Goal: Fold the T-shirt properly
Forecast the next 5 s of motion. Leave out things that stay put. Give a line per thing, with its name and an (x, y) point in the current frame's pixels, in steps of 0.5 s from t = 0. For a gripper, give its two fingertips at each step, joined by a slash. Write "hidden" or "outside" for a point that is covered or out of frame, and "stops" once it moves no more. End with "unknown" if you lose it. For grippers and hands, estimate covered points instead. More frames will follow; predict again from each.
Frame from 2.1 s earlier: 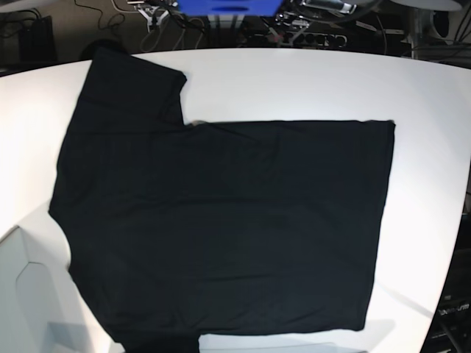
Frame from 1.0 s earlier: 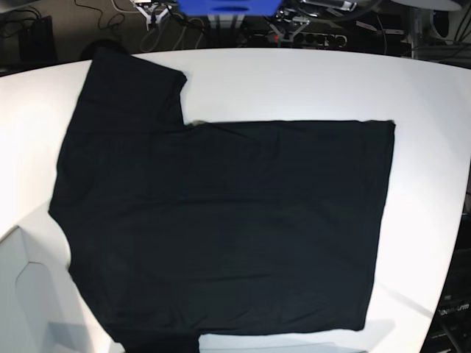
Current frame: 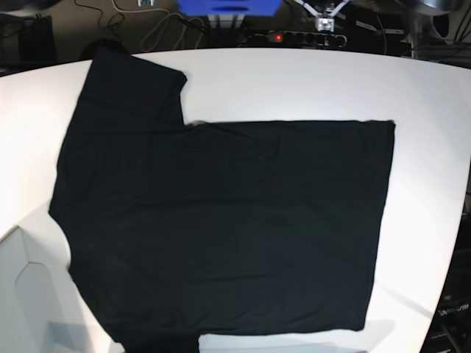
robot's left gripper: (312, 12)/(312, 12) (327, 12)/(327, 12) (369, 54)/(352, 51) (411, 105)/(384, 108) (406, 120)/(383, 128) (396, 126)/(375, 133) (385, 128)/(385, 129) (384, 121)/(383, 121) (391, 119)/(390, 119) (391, 119)/(390, 119) (393, 122)/(392, 123)
robot's right gripper: outside outside (105, 29)/(100, 29) (113, 59)/(91, 60) (110, 62)/(88, 64) (104, 63)/(82, 65) (105, 69)/(83, 71) (108, 69)/(82, 70) (101, 72)/(90, 73) (94, 75)/(93, 75) (95, 86)/(93, 86)

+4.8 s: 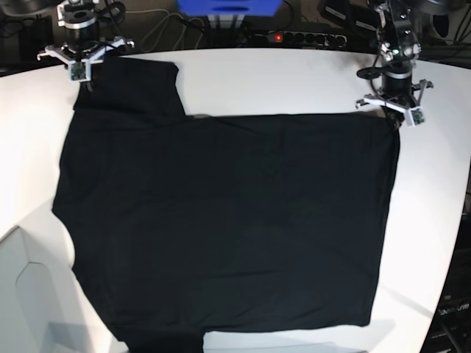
black T-shirt: (214, 210) (214, 210) (214, 210) (214, 210) (216, 210) (218, 209) (220, 209) (223, 214) (224, 233) (225, 240) (227, 244)
robot's left gripper: (393, 123)/(392, 124) (393, 123)/(392, 123) (393, 123)/(392, 124) (393, 125)/(393, 125) (394, 125)/(393, 125) (401, 124)/(400, 125) (410, 127)/(409, 127) (409, 131)/(409, 131) (414, 159)/(413, 159) (409, 183)/(408, 183) (406, 196)/(405, 196)
robot's right gripper: (93, 88)/(92, 88) (101, 90)/(87, 90) (108, 91)/(82, 92) (113, 88)/(87, 90) (123, 82)/(103, 86) (111, 79)/(110, 79) (103, 88)/(102, 88) (104, 129)/(103, 130) (101, 189)/(99, 190) (103, 230)/(101, 231) (114, 263)/(112, 264)

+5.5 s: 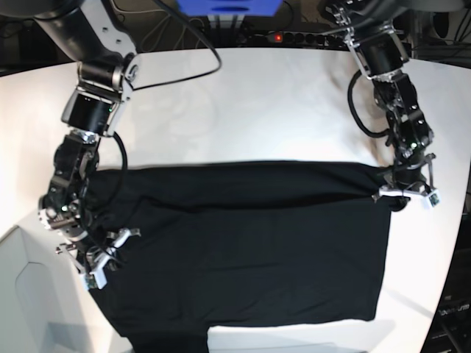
robot's left gripper: (403, 202)/(402, 203) (410, 201)/(392, 214) (413, 183)/(388, 201) (405, 175)/(382, 192) (393, 181)/(392, 182) (395, 169)/(394, 170) stops
robot's right gripper: (118, 265)/(117, 265) (115, 261)/(114, 262) (108, 246)/(107, 246) (96, 228)/(93, 229) (81, 196)/(63, 199) (119, 236)/(101, 241) (127, 249)/(109, 252) (131, 239)/(114, 240) (133, 263)/(132, 263) (131, 288)/(130, 288) (142, 276)/(122, 278)

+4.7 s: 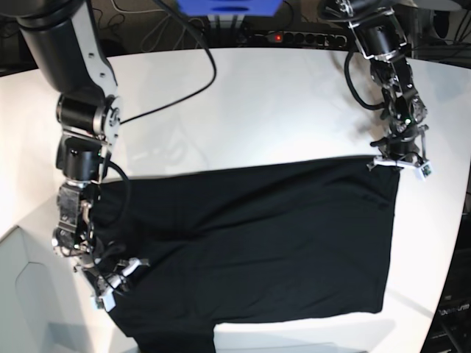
black T-shirt: (235, 246) (235, 246) (234, 246) (233, 246) (233, 245) (233, 245) (226, 229) (219, 197) (214, 174) (210, 159) (210, 158)
robot's left gripper: (397, 169)/(396, 170) (397, 169)/(395, 170) (407, 170)/(395, 178) (421, 161)/(402, 176) (410, 164)/(391, 178) (397, 172)/(396, 173) (412, 162)/(411, 163) (405, 131)/(404, 131) (402, 98)/(400, 98) (394, 83)/(393, 84) (413, 79)/(396, 88)
robot's right gripper: (132, 286)/(131, 286) (129, 277)/(107, 279) (77, 212)/(56, 212) (81, 193)/(61, 192) (81, 193)/(61, 192) (75, 193)/(71, 193) (67, 171)/(64, 171) (53, 128)/(50, 128) (53, 100)/(50, 100) (48, 84)/(45, 85) (52, 92)/(32, 95)

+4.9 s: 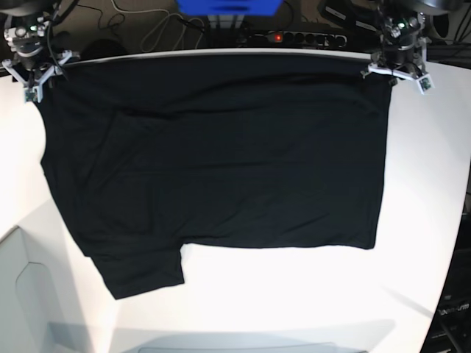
black T-shirt: (210, 158) (210, 158) (210, 158) (210, 158) (210, 158) (211, 158) (211, 157) (212, 152) (211, 135) (207, 125) (206, 121)
robot's left gripper: (400, 80)/(391, 84) (437, 116)/(417, 130) (425, 196)/(404, 210) (397, 227)/(376, 238) (382, 227)/(361, 235) (374, 226)/(373, 227) (367, 222)/(367, 222) (384, 223)/(383, 223) (400, 187)/(399, 188) (390, 151)/(389, 151) (411, 145)/(389, 156)
robot's right gripper: (53, 85)/(37, 87) (56, 155)/(33, 157) (81, 261)/(62, 261) (89, 241)/(71, 240) (95, 239)/(86, 238) (93, 238)/(91, 238) (91, 244)/(89, 244) (71, 241)/(69, 241) (57, 208)/(55, 208) (62, 171)/(60, 171) (65, 180)/(47, 182)

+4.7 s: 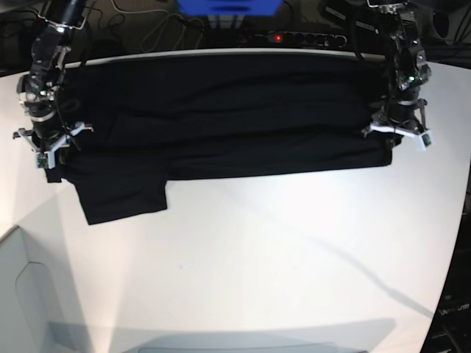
robot's left gripper: (393, 147)/(387, 150) (409, 153)/(388, 165) (390, 162)/(369, 173) (378, 164)/(366, 170) (378, 160)/(366, 166) (374, 161)/(370, 163) (375, 165)/(374, 165) (375, 165)/(374, 166) (383, 162)/(382, 163) (387, 171)/(386, 171) (388, 172)/(387, 172)
robot's right gripper: (66, 163)/(59, 164) (69, 180)/(51, 181) (69, 184)/(51, 185) (75, 190)/(57, 192) (75, 191)/(57, 193) (73, 203)/(55, 204) (88, 205)/(67, 207) (96, 195)/(75, 197) (97, 194)/(95, 195) (84, 227)/(83, 227) (86, 193)/(63, 198)

